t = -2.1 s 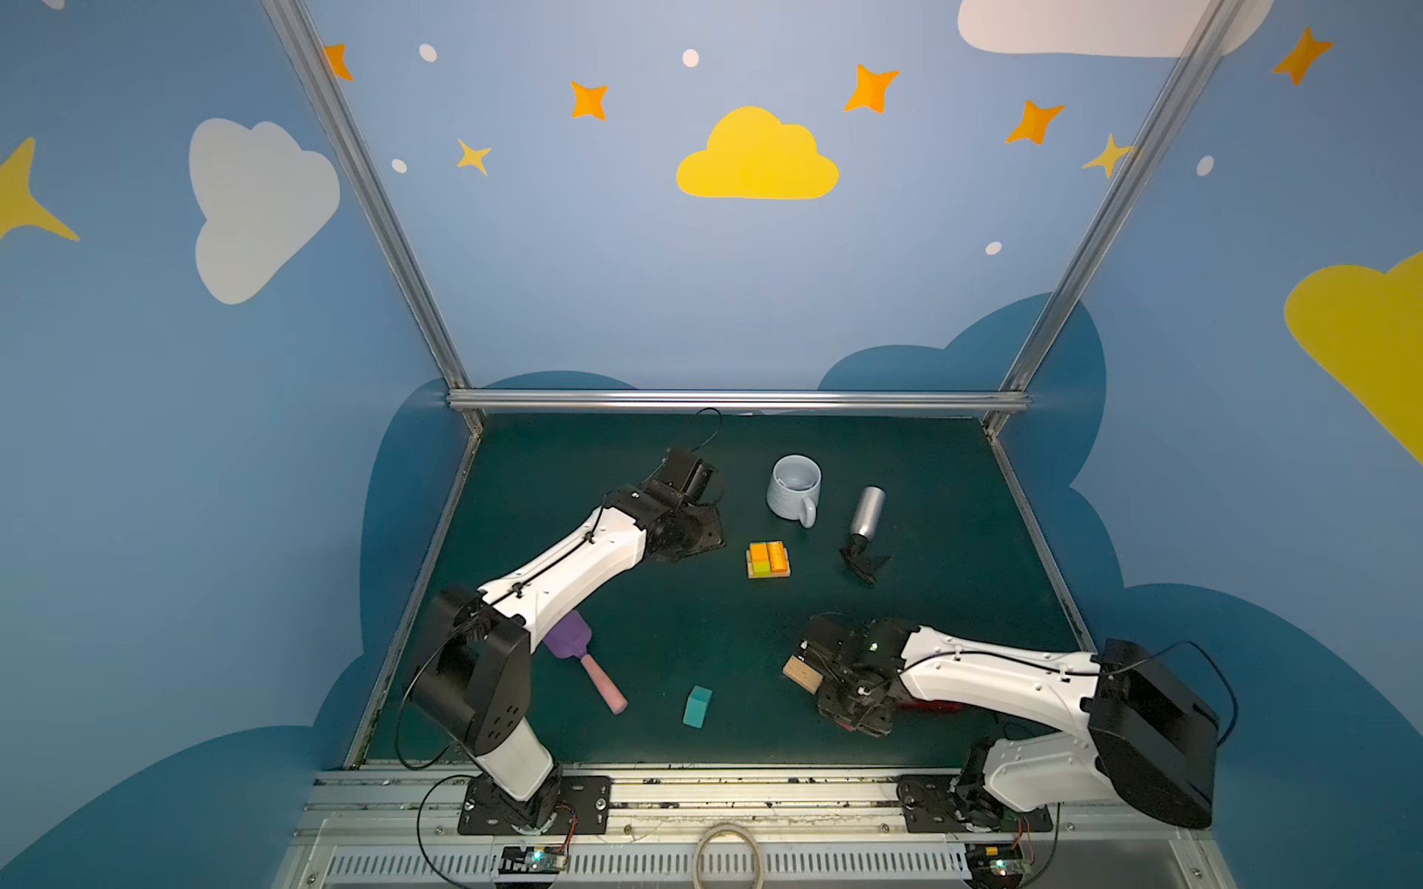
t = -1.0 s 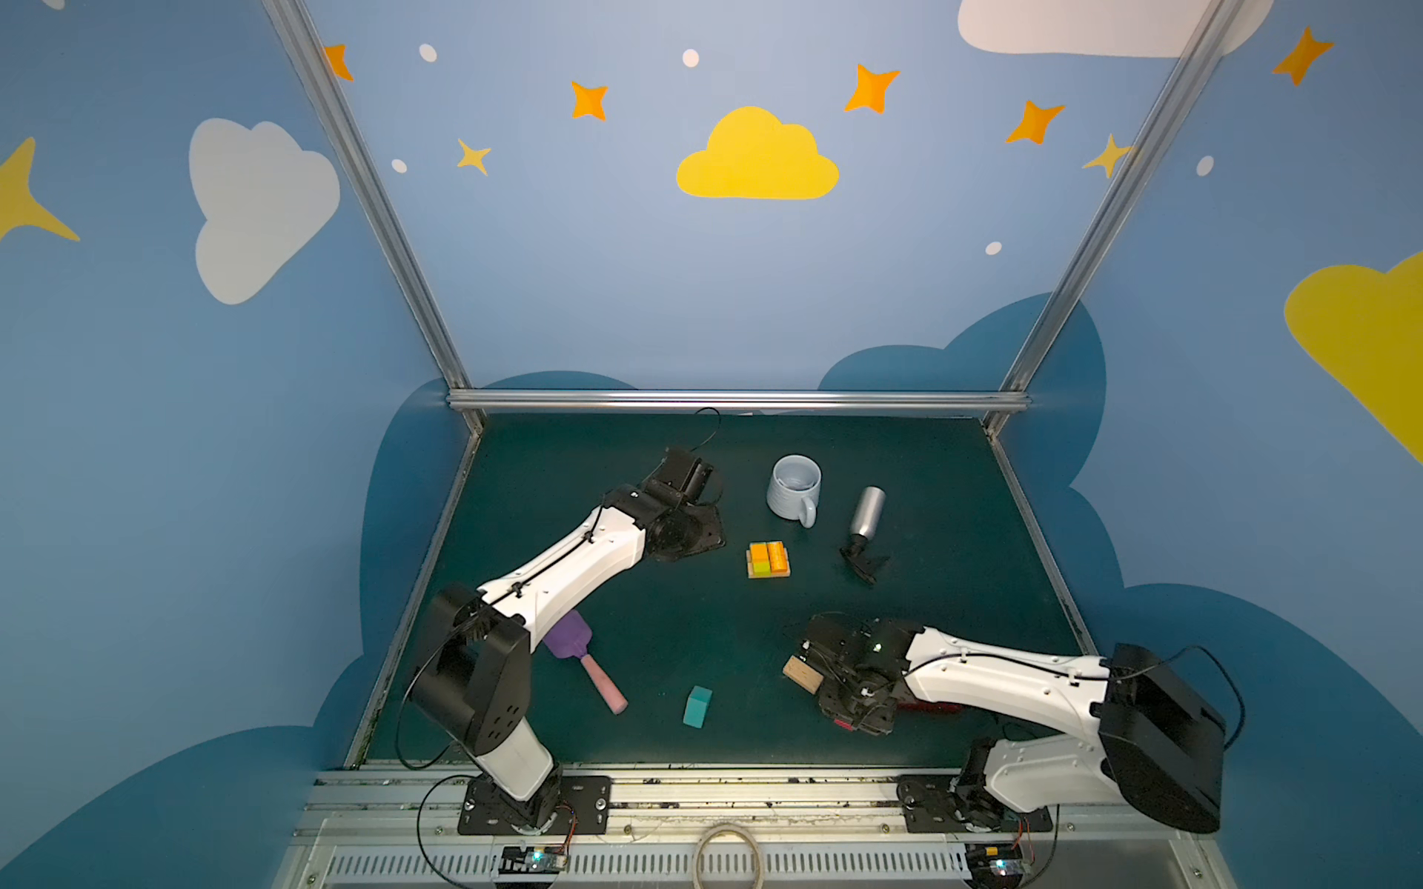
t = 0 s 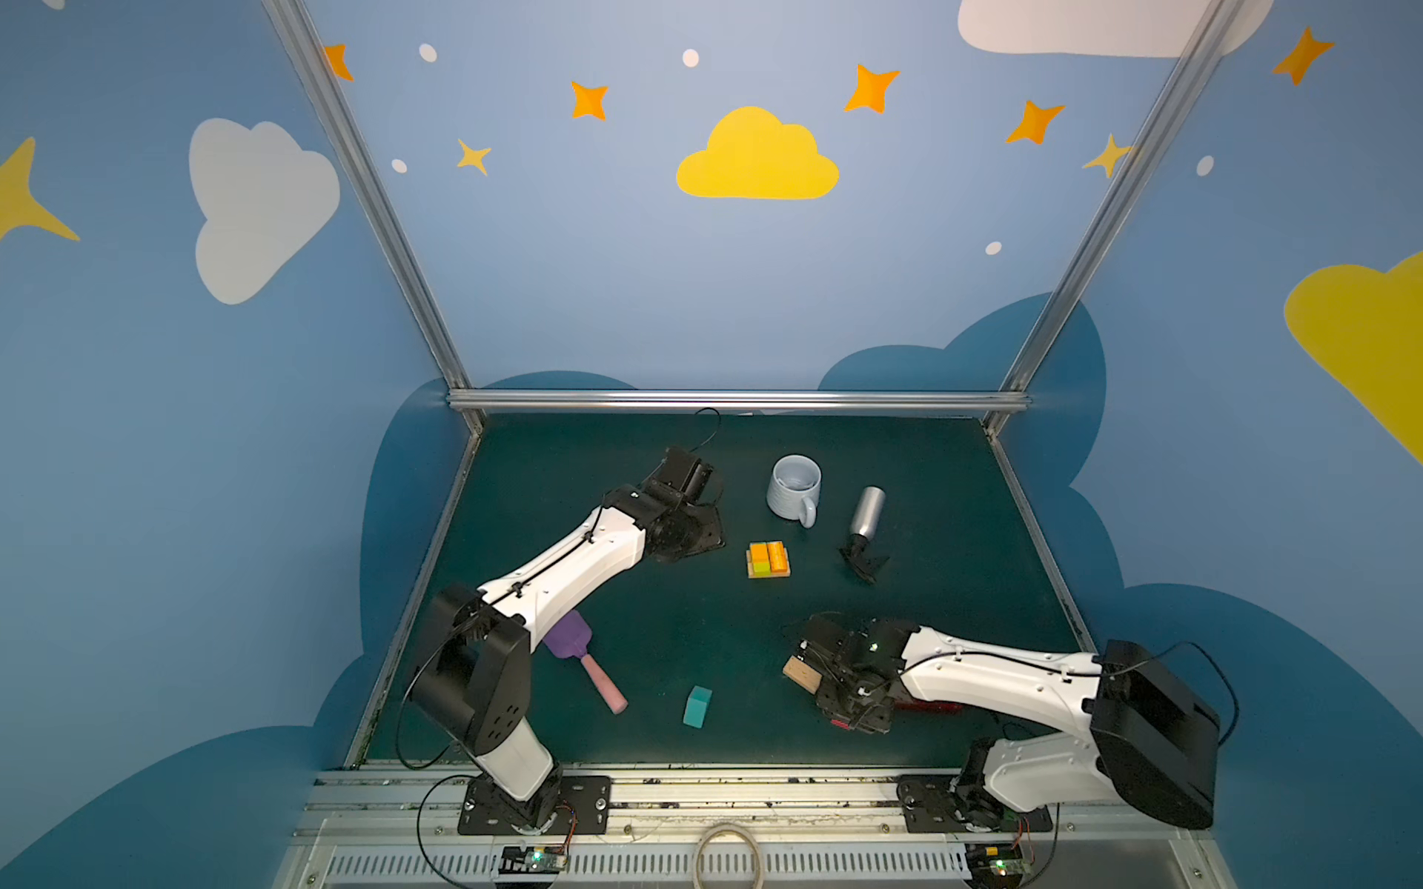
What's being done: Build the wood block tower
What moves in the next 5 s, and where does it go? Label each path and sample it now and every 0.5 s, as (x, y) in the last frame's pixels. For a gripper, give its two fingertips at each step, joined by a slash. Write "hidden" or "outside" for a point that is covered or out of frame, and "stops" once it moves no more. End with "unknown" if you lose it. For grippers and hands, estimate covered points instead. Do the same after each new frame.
pink block: (843, 718) (843, 718) hidden hidden (792, 549) (789, 549) stops
right gripper: (832, 713)/(854, 725) (830, 701)/(852, 711) (825, 654)/(847, 661) (819, 585)/(841, 586) (792, 556)/(815, 556) (778, 547)/(800, 547) stops

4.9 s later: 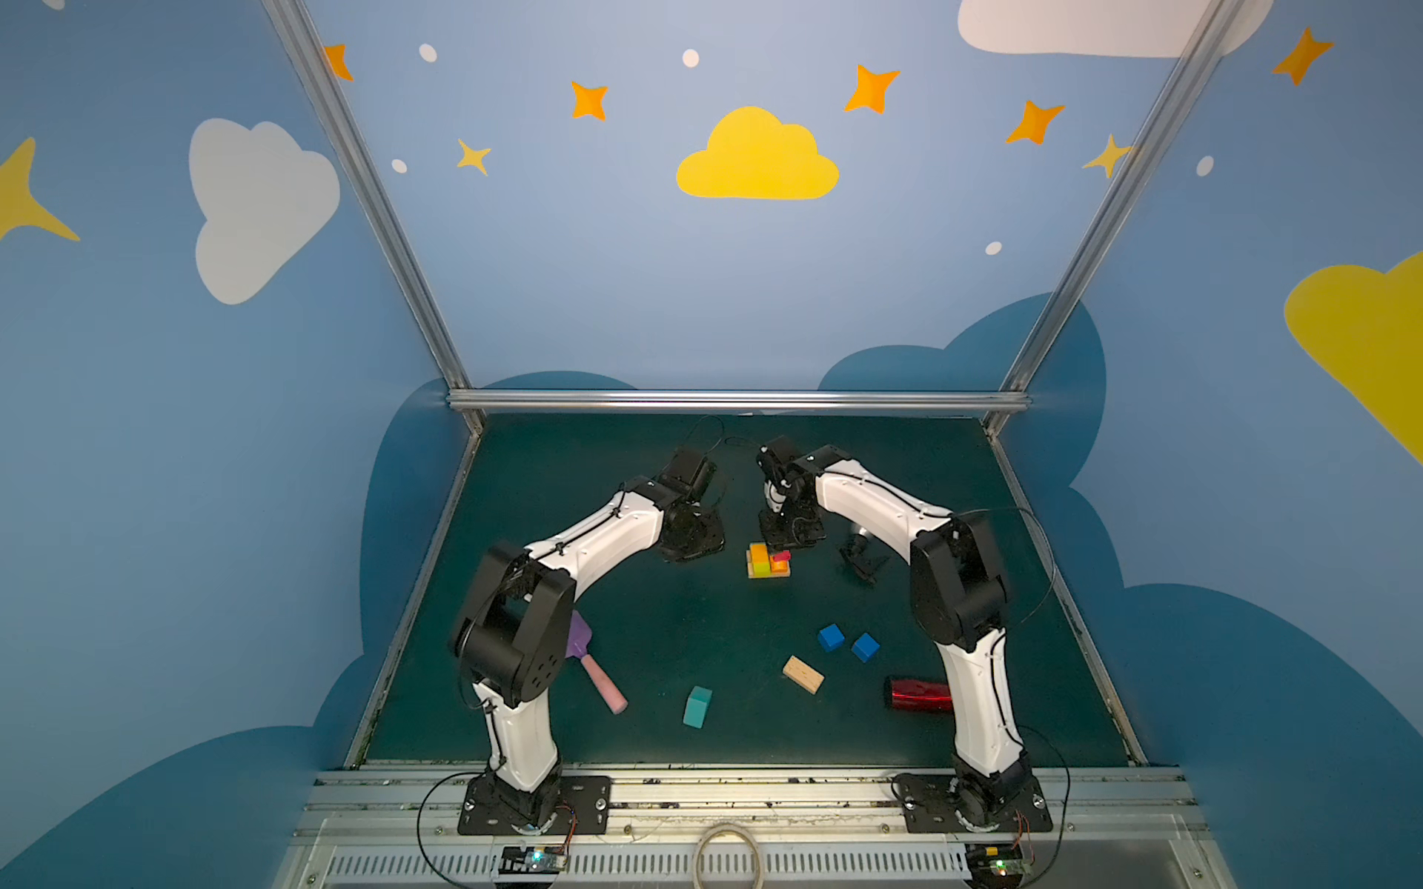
left gripper: (725, 542)/(691, 558) (725, 542)/(691, 558) (725, 542)/(691, 558) (725, 542)/(691, 558) (735, 536)/(705, 551) (745, 537)/(721, 550) (753, 538)/(733, 549) (756, 538)/(740, 549) stops

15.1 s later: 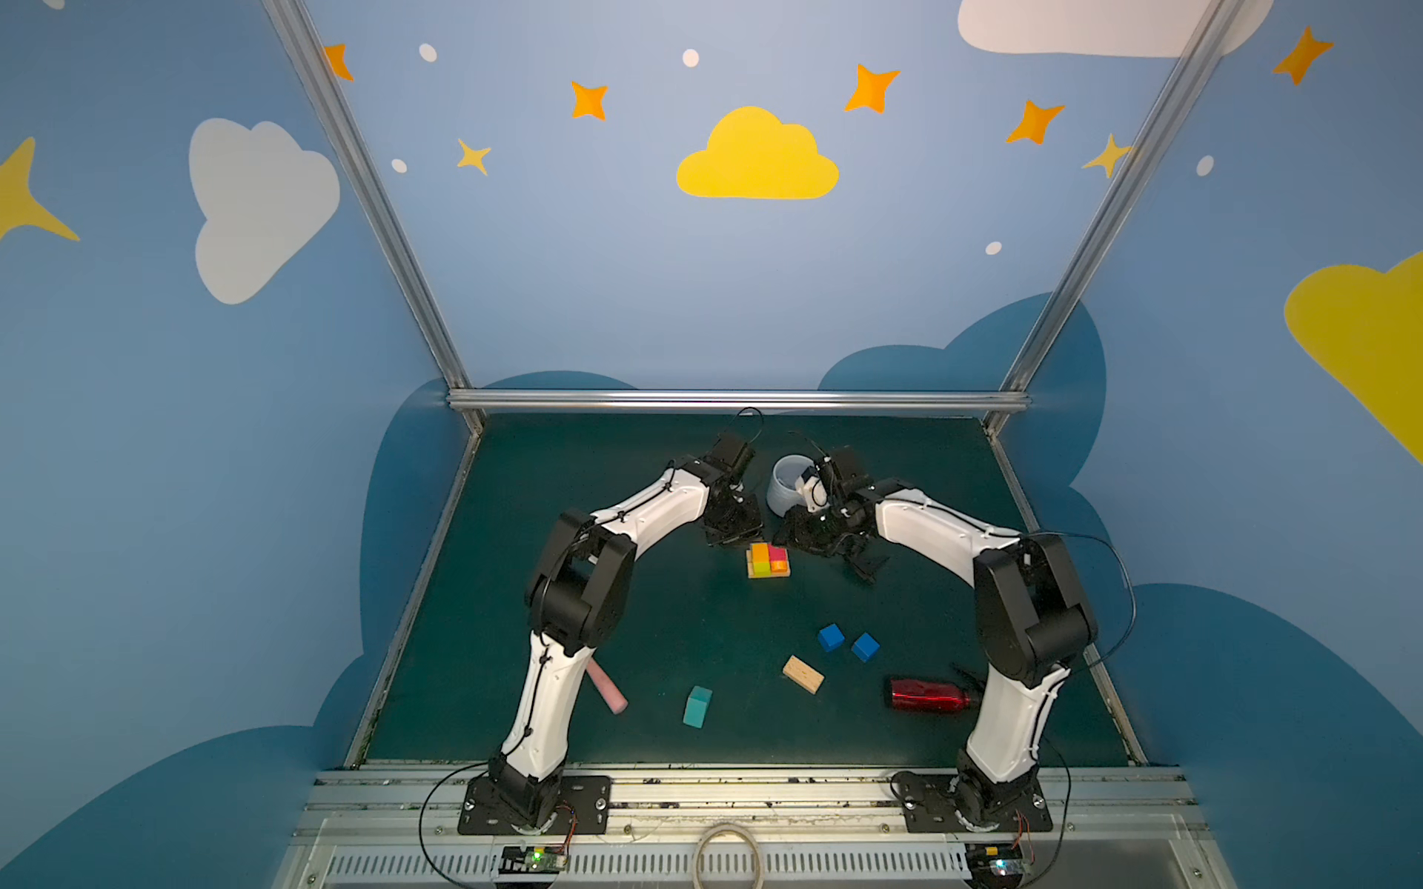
left gripper: (760, 531)/(749, 540) (743, 522)/(729, 533) (718, 525)/(705, 538) (707, 529)/(694, 542) stops
right gripper: (787, 540)/(796, 549) (776, 545)/(800, 556) (780, 638)/(823, 656) (778, 662)/(823, 689) (778, 664)/(825, 691) (780, 665)/(825, 691) (782, 665)/(824, 689) (783, 664)/(822, 685) (782, 659)/(820, 678) (779, 634)/(816, 647) (777, 576)/(815, 580)

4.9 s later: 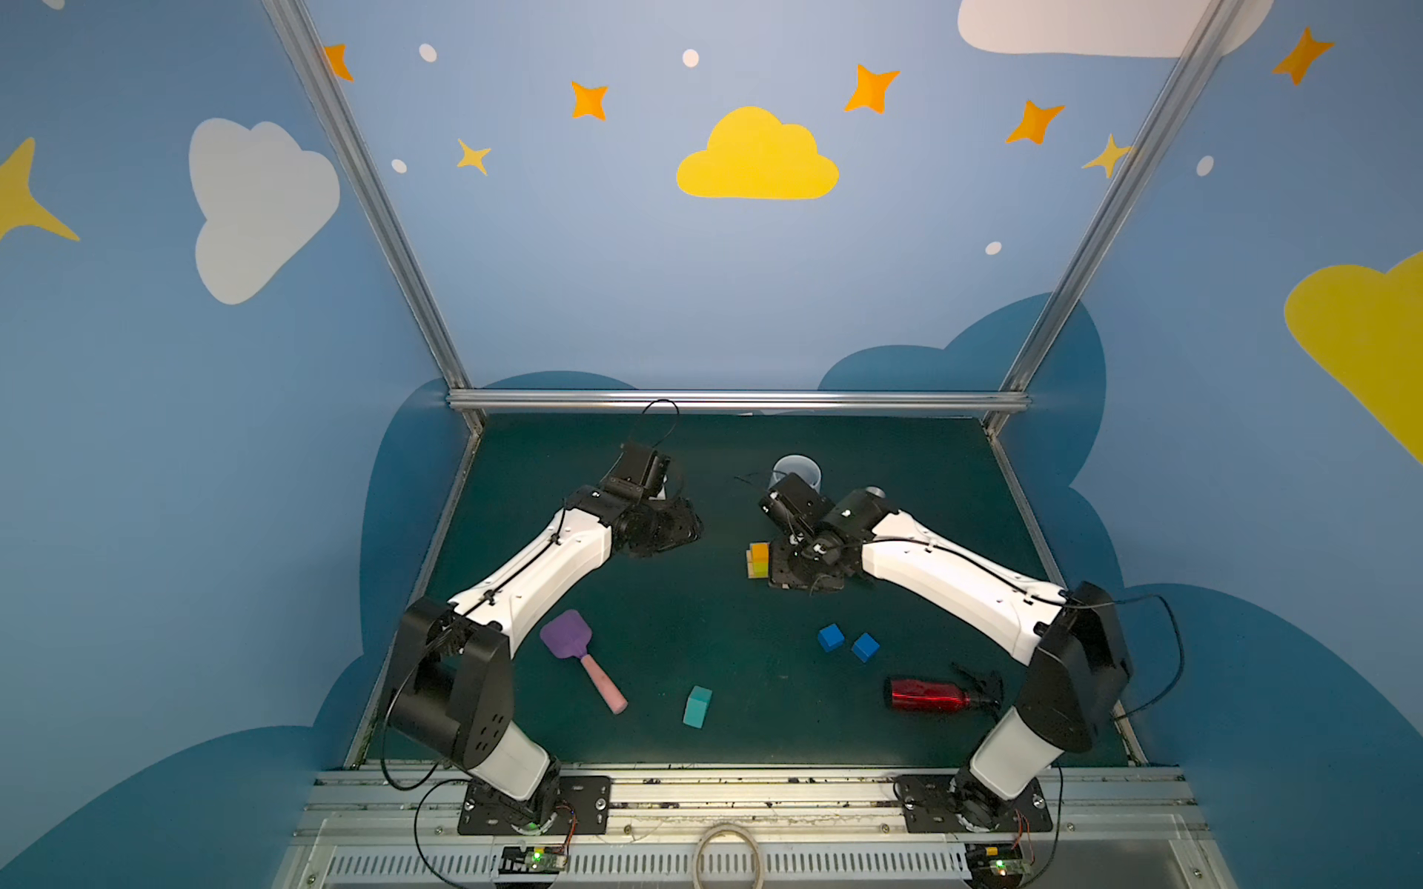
right gripper: (780, 582)/(818, 587) (762, 551)/(802, 552) (755, 546)/(795, 546) stops

